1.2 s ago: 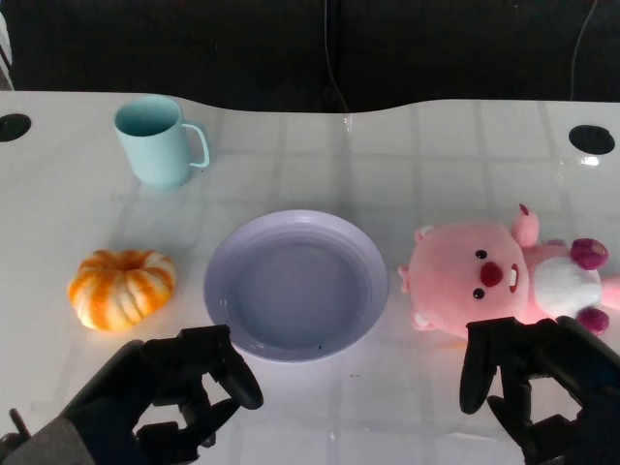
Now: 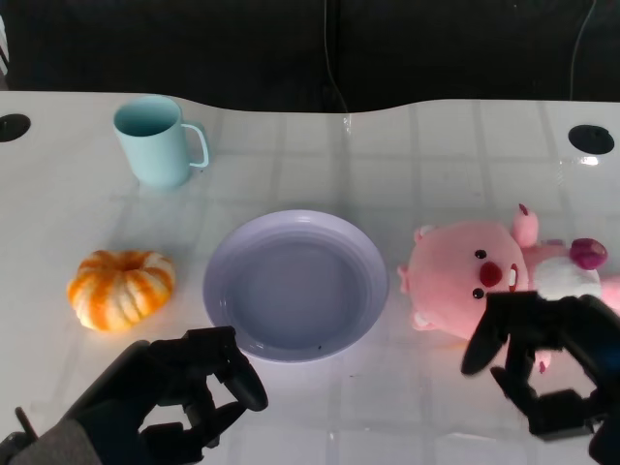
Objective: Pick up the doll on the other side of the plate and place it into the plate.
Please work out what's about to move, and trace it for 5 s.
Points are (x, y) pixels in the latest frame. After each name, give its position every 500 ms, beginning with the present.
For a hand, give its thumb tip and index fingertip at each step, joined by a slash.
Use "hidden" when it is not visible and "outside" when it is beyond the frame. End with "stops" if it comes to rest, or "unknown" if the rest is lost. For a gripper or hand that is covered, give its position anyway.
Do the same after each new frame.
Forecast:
pink plush doll: (510, 282) (510, 282) (510, 282) (508, 274) (507, 267) (503, 257) (490, 241) (477, 225) (400, 228) (312, 249) (303, 278)
left robot hand: (241, 406)/(260, 406) (244, 409)/(261, 407) (247, 411)/(263, 409) (249, 418)/(266, 417) (250, 426)/(268, 426) (251, 432)/(269, 433) (244, 429)/(265, 431) (238, 426)/(261, 429) (248, 433)/(269, 436) (258, 447)/(278, 450) (262, 448)/(284, 454)
right robot hand: (494, 370)/(468, 370) (507, 341)/(483, 268) (537, 342)/(534, 219) (529, 325)/(532, 225) (522, 308)/(531, 231) (515, 290)/(528, 232) (509, 270)/(517, 213) (503, 249)/(506, 195) (435, 243)/(426, 190) (351, 253)/(334, 201) (351, 288)/(326, 218)

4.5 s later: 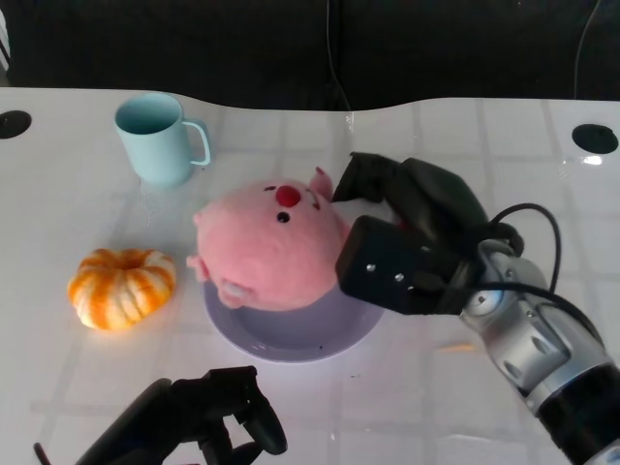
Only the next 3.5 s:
pink plush doll: (312, 249) (303, 278) (299, 301) (308, 300) (312, 296) stops
left robot hand: (258, 447)/(278, 450) (262, 448)/(284, 454) (266, 448)/(291, 458) (269, 447)/(295, 457) (271, 451)/(295, 458) (269, 454)/(294, 459) (259, 450)/(284, 456) (261, 446)/(283, 444)
right robot hand: (351, 253)/(334, 201) (351, 288)/(326, 218) (358, 325)/(325, 237) (390, 357)/(356, 259) (425, 370)/(389, 263) (471, 416)/(434, 310) (491, 422)/(459, 416) (499, 418)/(476, 432)

